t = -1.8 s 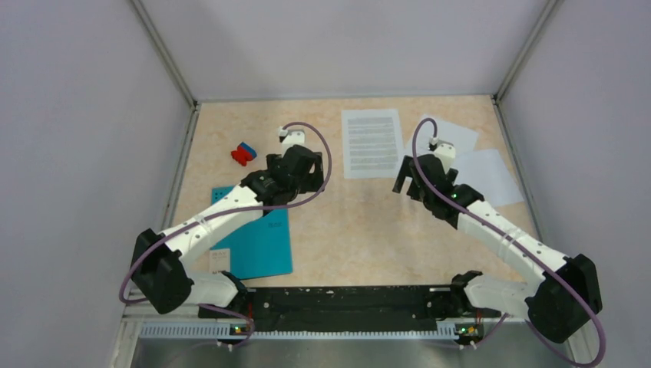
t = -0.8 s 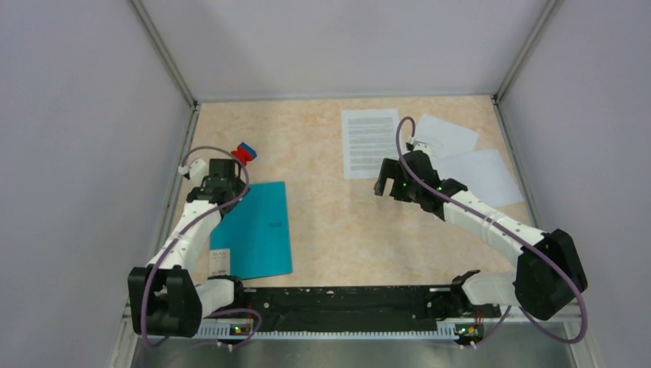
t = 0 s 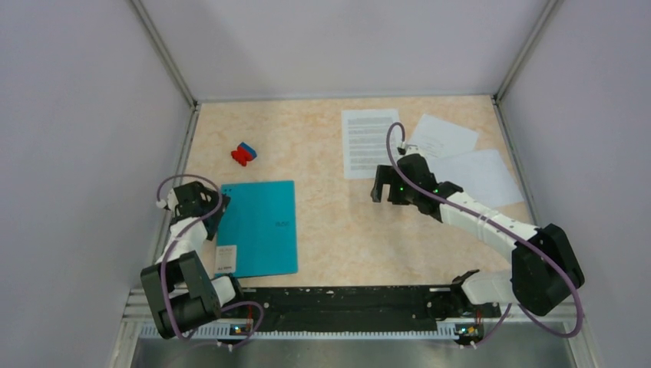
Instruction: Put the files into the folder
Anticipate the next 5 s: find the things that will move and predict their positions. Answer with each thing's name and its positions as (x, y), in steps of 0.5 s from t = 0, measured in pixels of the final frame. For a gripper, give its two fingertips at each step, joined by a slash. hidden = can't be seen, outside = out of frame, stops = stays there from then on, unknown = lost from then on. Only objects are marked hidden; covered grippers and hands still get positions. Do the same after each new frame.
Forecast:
teal folder with black interior: (256, 229) (301, 233) (326, 230) (338, 220) (341, 215) (341, 215) (341, 215) (343, 212) (343, 211) (343, 211) (346, 207)
robot's left gripper: (217, 227)/(228, 202) (266, 220)/(283, 200) (297, 217)/(316, 199) (306, 196)/(328, 182) (305, 200)/(333, 207) (297, 253)/(321, 242) (308, 256)/(320, 239) (312, 252)/(318, 239) (312, 251)/(318, 237) (314, 248)/(318, 235) (323, 238)/(323, 238)
robot's right gripper: (372, 193)/(399, 194) (367, 202)/(393, 204) (357, 206)/(380, 210) (359, 181)/(383, 188) (364, 174)/(389, 181) (366, 198)/(391, 205) (363, 208)/(386, 215) (357, 211)/(379, 218) (355, 214)/(378, 220) stops

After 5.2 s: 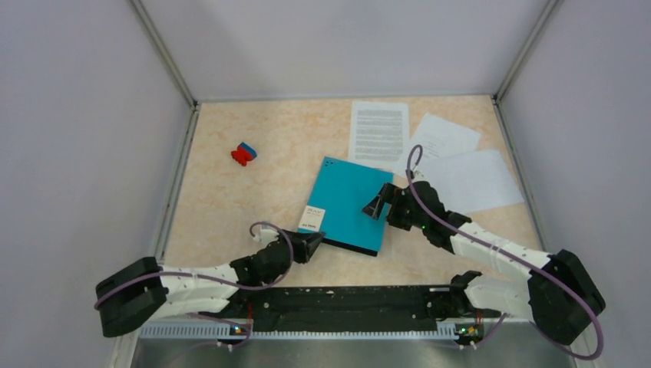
teal folder with black interior: (347, 205) (345, 206) (345, 206) (345, 206) (345, 205) (359, 207) (351, 210) (321, 209) (318, 213) stops
robot's left gripper: (324, 233)/(324, 233) (321, 232)/(321, 232) (321, 232)/(321, 232) (321, 232)/(321, 232) (321, 248)/(326, 233) (290, 216)/(309, 203) (235, 154)/(259, 139) (202, 121)/(229, 104) (243, 124)/(265, 112) (266, 174)/(286, 164) (262, 179)/(281, 169)
robot's right gripper: (363, 209)/(385, 217) (369, 203)/(384, 214) (370, 203)/(383, 216) (369, 202)/(380, 214) (374, 204)/(374, 204) (373, 195)/(374, 196) (307, 177)/(326, 181) (254, 187)/(280, 186) (285, 214)/(310, 212) (324, 202)/(342, 202) (320, 212)/(334, 210)

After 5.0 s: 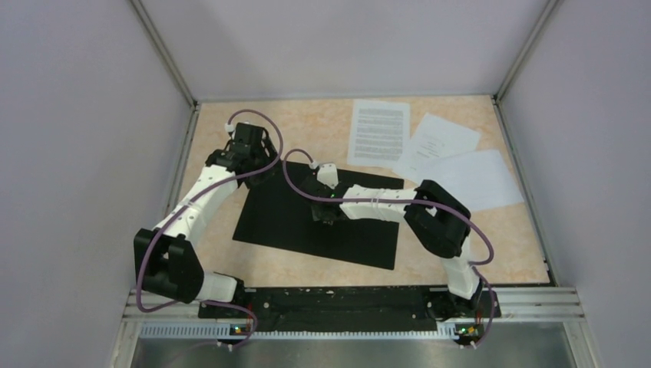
robot's left gripper: (262, 179)/(281, 169) (262, 180)/(282, 169) (265, 187)/(284, 177) (280, 204)/(299, 195) (281, 221)/(297, 215) (275, 228)/(289, 221) (274, 227)/(288, 220) (273, 227)/(287, 220) stops
robot's right gripper: (321, 212)/(334, 210) (323, 216)/(329, 214) (316, 222)/(332, 219) (334, 204)/(353, 203) (328, 223)/(336, 222) (322, 230)/(327, 229) (323, 226)/(326, 226) (324, 227)/(324, 227) (325, 228)/(325, 228) (326, 226)/(326, 226) (326, 220)/(327, 220)

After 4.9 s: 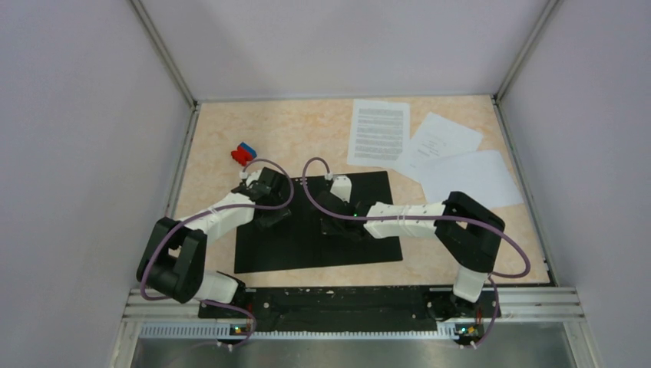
robot's left gripper: (270, 224)/(284, 216) (270, 224)/(284, 218) (269, 220)/(286, 214) (276, 207)/(294, 201) (278, 203)/(297, 197) (283, 197)/(301, 191) (286, 194)/(304, 189) (286, 194)/(304, 189) (286, 194)/(304, 189) (289, 192)/(306, 186) (311, 154)/(327, 146)
robot's right gripper: (327, 223)/(328, 223) (330, 215)/(339, 214) (365, 185)/(385, 188) (378, 209)/(405, 214) (359, 214)/(385, 218) (412, 187)/(433, 205) (435, 206)/(446, 228) (440, 204)/(446, 224) (440, 205)/(443, 217) (445, 215)/(445, 215) (443, 206)/(443, 206)

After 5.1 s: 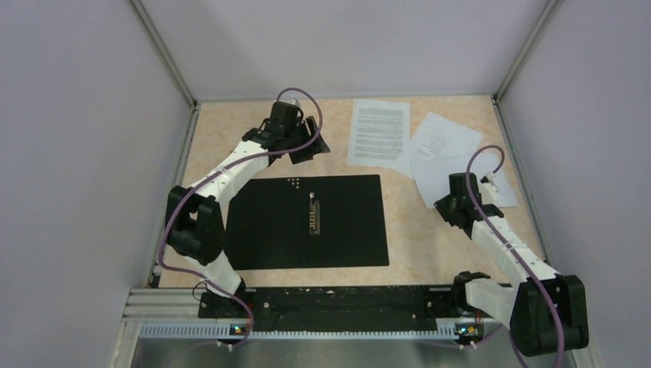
densely printed paper sheet: (378, 133) (378, 133) (378, 133) (378, 133) (378, 133) (378, 133) (378, 133) (378, 133) (383, 135) (392, 139) (392, 139)
blank white paper sheet: (464, 182) (455, 191) (446, 189) (448, 189) (449, 189) (445, 183) (440, 165) (429, 157) (421, 156) stops
robot's left gripper: (312, 157)/(328, 149) (316, 176)/(333, 170) (331, 148)/(350, 141) (339, 129)/(357, 120) (338, 126)/(354, 115) (335, 124)/(350, 110) (340, 129)/(356, 116) (345, 130)/(361, 118) (363, 137)/(379, 126) (366, 137)/(383, 127) (351, 129)/(369, 120)
robot's right gripper: (438, 207)/(438, 207) (384, 230)/(384, 230) (465, 185)/(477, 210) (477, 185)/(487, 212) (467, 206)/(477, 235) (470, 185)/(480, 212) (468, 154)/(484, 176) (446, 133)/(466, 149) (428, 126)/(448, 140) (429, 130)/(450, 144) (436, 153)/(457, 169)

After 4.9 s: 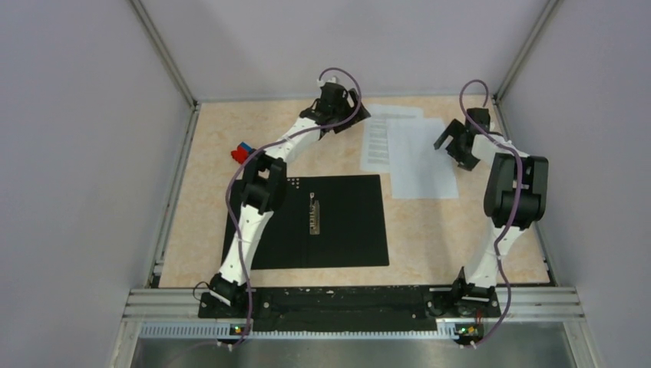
densely printed paper sheet: (392, 139) (393, 140) (394, 140) (405, 141) (410, 141) (410, 141) (411, 141) stops
robot's left gripper: (351, 125)/(369, 115) (354, 144)/(374, 136) (363, 150)/(383, 143) (380, 155)/(400, 148) (380, 154)/(400, 147) (380, 154)/(400, 147) (382, 154)/(402, 147) (381, 153)/(400, 146) (374, 152)/(395, 146) (380, 153)/(398, 148) (390, 156)/(401, 152)
robot's right gripper: (436, 149)/(457, 164) (433, 158)/(453, 174) (430, 156)/(450, 172) (427, 146)/(446, 162) (446, 139)/(466, 156) (442, 143)/(461, 160) (434, 143)/(454, 159) (449, 144)/(469, 161) (438, 143)/(458, 159) (424, 139)/(444, 154) (422, 137)/(442, 151)

